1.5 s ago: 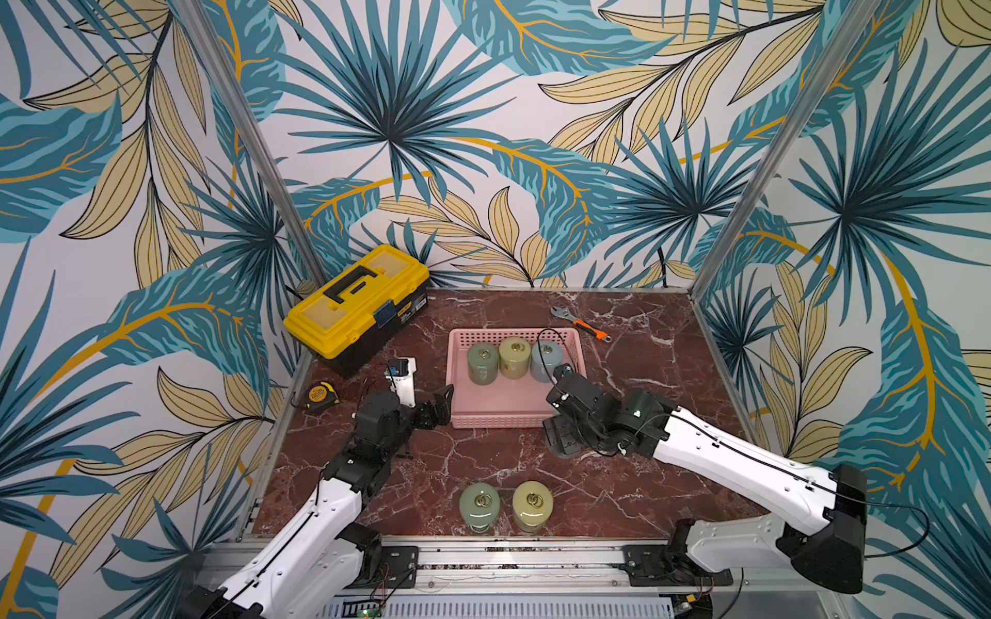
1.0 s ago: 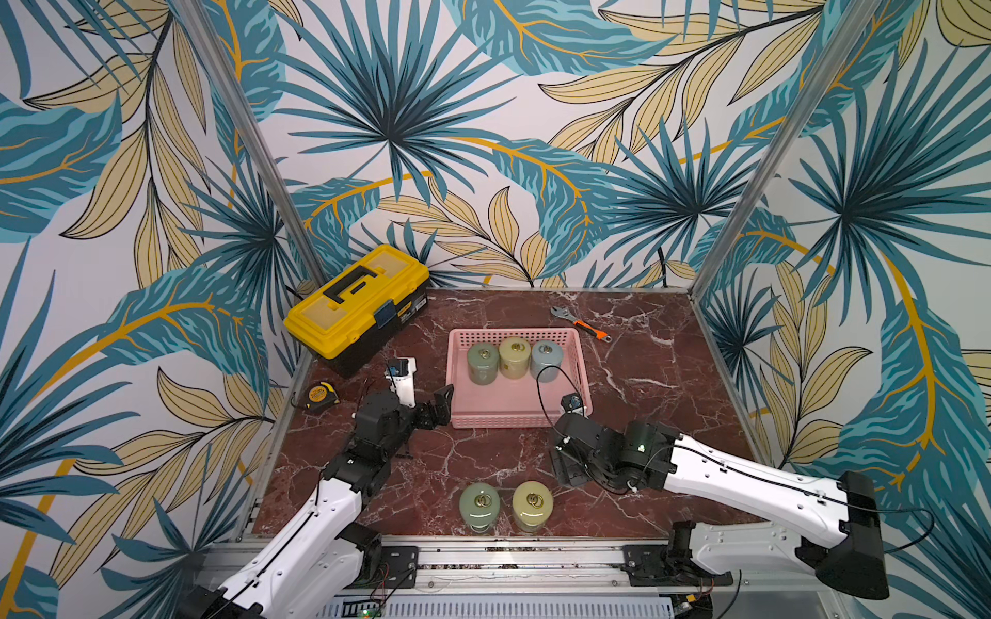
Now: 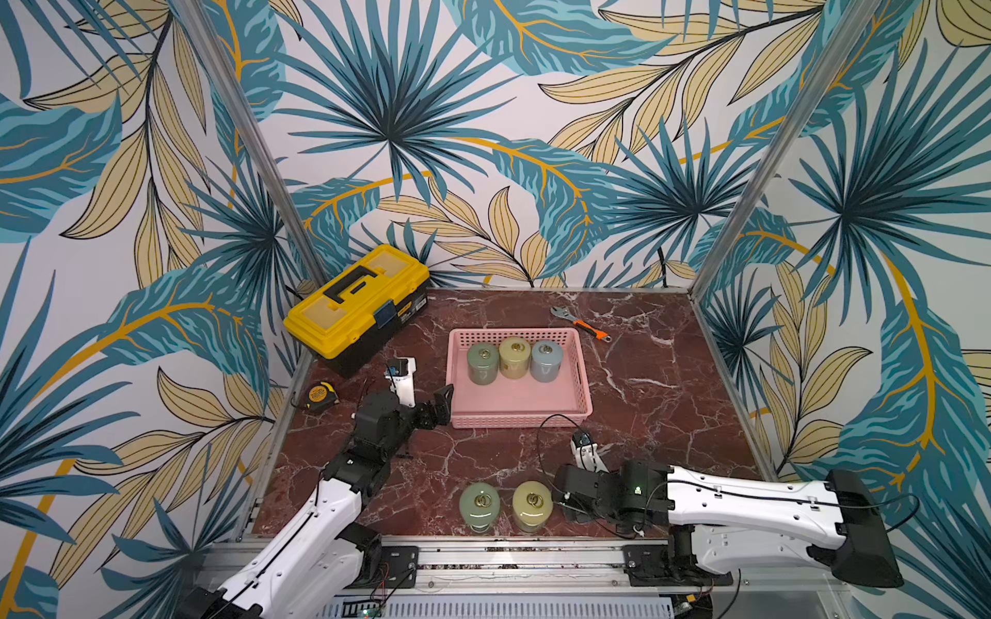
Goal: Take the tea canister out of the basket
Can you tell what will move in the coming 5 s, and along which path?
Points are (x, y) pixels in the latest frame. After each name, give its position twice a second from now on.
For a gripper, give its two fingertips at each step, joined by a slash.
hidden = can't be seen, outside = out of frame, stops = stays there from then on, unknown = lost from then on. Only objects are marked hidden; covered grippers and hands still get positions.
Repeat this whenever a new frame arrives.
robot's left gripper: (413, 384)/(451, 387) (413, 384)/(451, 387) (413, 384)/(451, 387) (413, 384)/(451, 387) (413, 384)/(451, 387) (415, 383)/(453, 388) (427, 380)/(463, 387) (446, 363)/(481, 370) (457, 359)/(492, 366) (459, 356)/(495, 364) (464, 354)/(499, 363)
robot's right gripper: (565, 496)/(602, 486) (563, 501)/(600, 493) (562, 506)/(599, 498) (557, 507)/(600, 499) (556, 502)/(599, 493) (556, 470)/(600, 462) (565, 438)/(607, 428) (568, 412)/(607, 404) (565, 408)/(601, 396) stops

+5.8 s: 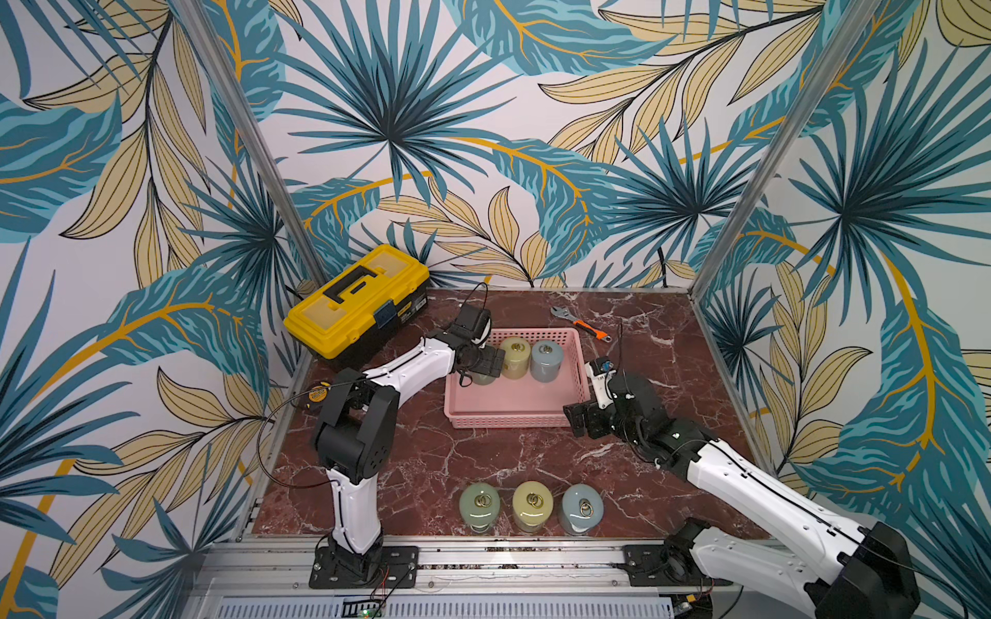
green tea canister: (483, 362) (483, 362) (483, 362) (481, 362) (478, 359) (476, 362) (487, 384) (509, 410) (530, 433) (533, 444) (531, 450)
robot's left gripper: (466, 356)/(500, 365) (469, 356)/(498, 364) (470, 356)/(499, 364) (468, 353)/(497, 360) (466, 342)/(497, 350) (461, 356)/(494, 366) (469, 377)/(502, 392) (495, 399)/(526, 421) (516, 417)/(545, 443) (520, 426)/(549, 451) (517, 434)/(546, 457)
robot's right gripper: (565, 409)/(601, 396) (565, 409)/(601, 396) (565, 409)/(602, 396) (566, 408)/(603, 396) (567, 407)/(604, 394) (571, 407)/(608, 396) (573, 406)/(611, 395) (576, 401)/(615, 392) (580, 399)/(620, 390) stops

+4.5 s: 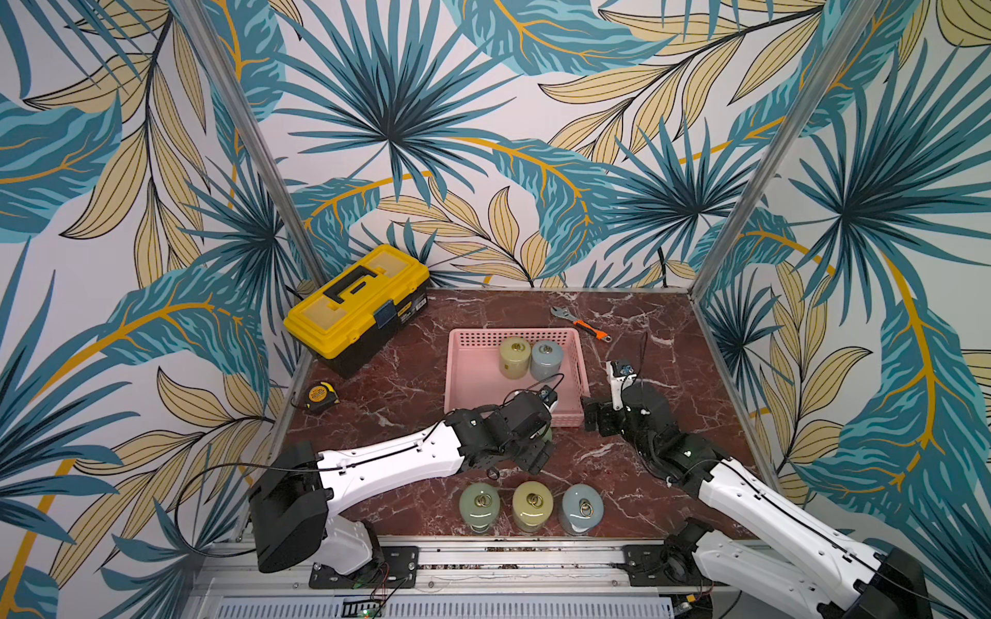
robot's left gripper: (519, 426)/(549, 451) (517, 434)/(546, 457) (515, 438)/(544, 460) (516, 441)/(545, 463) (515, 441)/(547, 464) (514, 434)/(550, 459) (503, 409)/(542, 431) (463, 375)/(503, 386) (435, 381)/(474, 389) (431, 376)/(471, 385) (430, 375)/(470, 383)
robot's right gripper: (582, 398)/(623, 390) (582, 399)/(623, 390) (582, 399)/(623, 390) (582, 399)/(623, 390) (582, 399)/(623, 390) (581, 399)/(622, 391) (577, 402)/(615, 391) (569, 396)/(607, 383) (558, 386)/(594, 372) (550, 375)/(582, 362) (541, 368)/(572, 354)

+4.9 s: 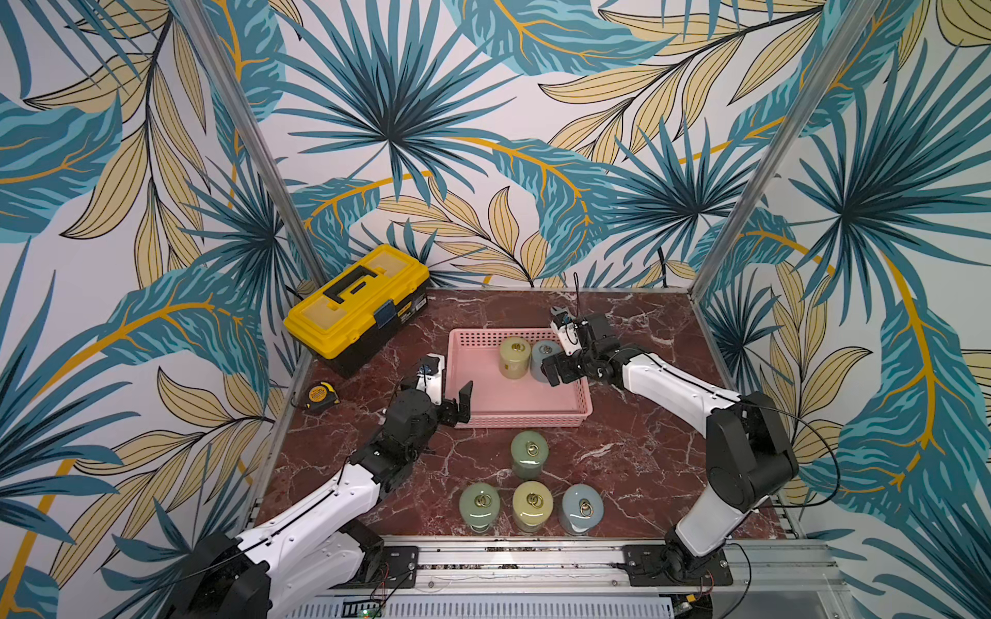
pale blue tea canister: (547, 361) (547, 361) (547, 361) (547, 361) (549, 361) (555, 358) (561, 357) (569, 368) (576, 390) (577, 420) (576, 436)
robot's right gripper: (542, 369)/(573, 356) (535, 362)/(565, 348) (530, 362)/(559, 349) (532, 362)/(557, 351) (535, 363)/(561, 352) (542, 354)/(570, 344) (547, 355)/(576, 344) (557, 364)/(589, 352) (564, 391)/(597, 376) (560, 427)/(592, 411) (560, 442)/(592, 428)

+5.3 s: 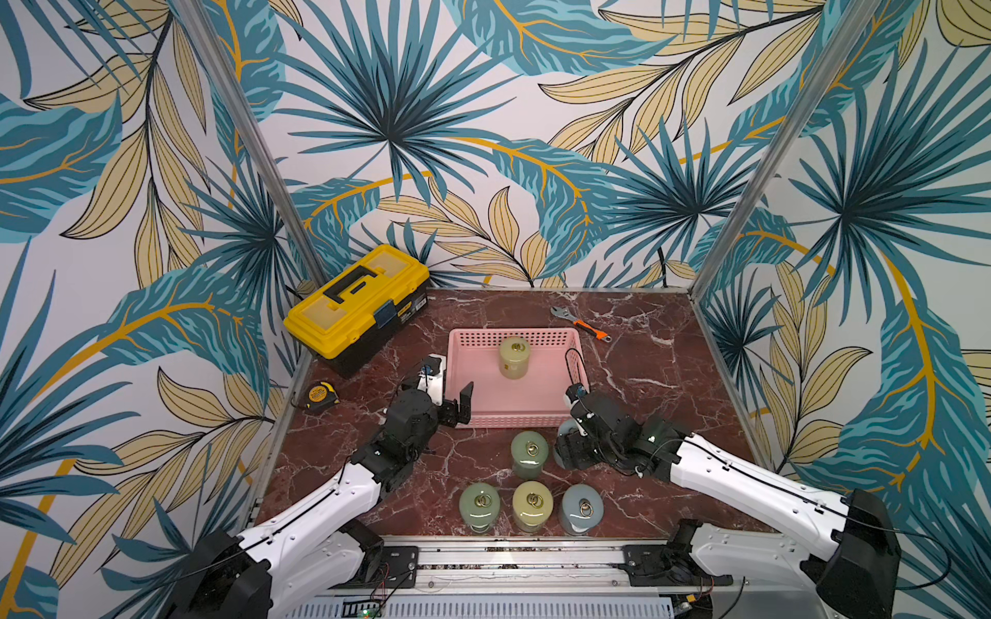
robot's left gripper: (431, 375)/(471, 384) (431, 375)/(471, 384) (431, 376)/(471, 385) (431, 376)/(471, 385) (432, 376)/(472, 386) (448, 369)/(486, 384) (465, 364)/(503, 375) (484, 352)/(523, 359) (491, 351)/(529, 356) stops
robot's right gripper: (557, 447)/(589, 434) (557, 453)/(589, 441) (556, 458)/(588, 447) (555, 459)/(587, 448) (555, 456)/(593, 445) (558, 434)/(596, 421) (572, 402)/(610, 392) (577, 396)/(616, 386) stops

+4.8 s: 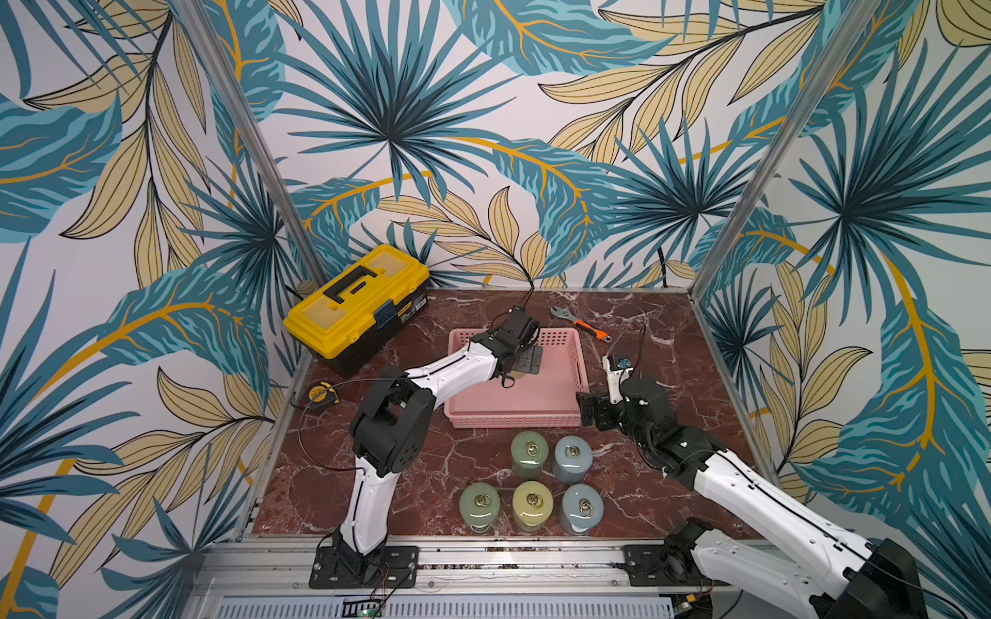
yellow tea canister: (514, 357) (514, 357) (514, 357) (514, 352) (509, 350) (500, 358) (491, 384) (486, 409) (483, 429) (482, 442) (482, 447)
robot's left gripper: (498, 351)/(534, 358) (500, 352)/(531, 359) (501, 352)/(531, 359) (502, 345)/(533, 353) (497, 340)/(529, 349) (485, 350)/(518, 361) (474, 374)/(508, 388) (469, 400)/(502, 418) (464, 419)/(497, 437) (465, 431)/(497, 449) (465, 439)/(497, 455)

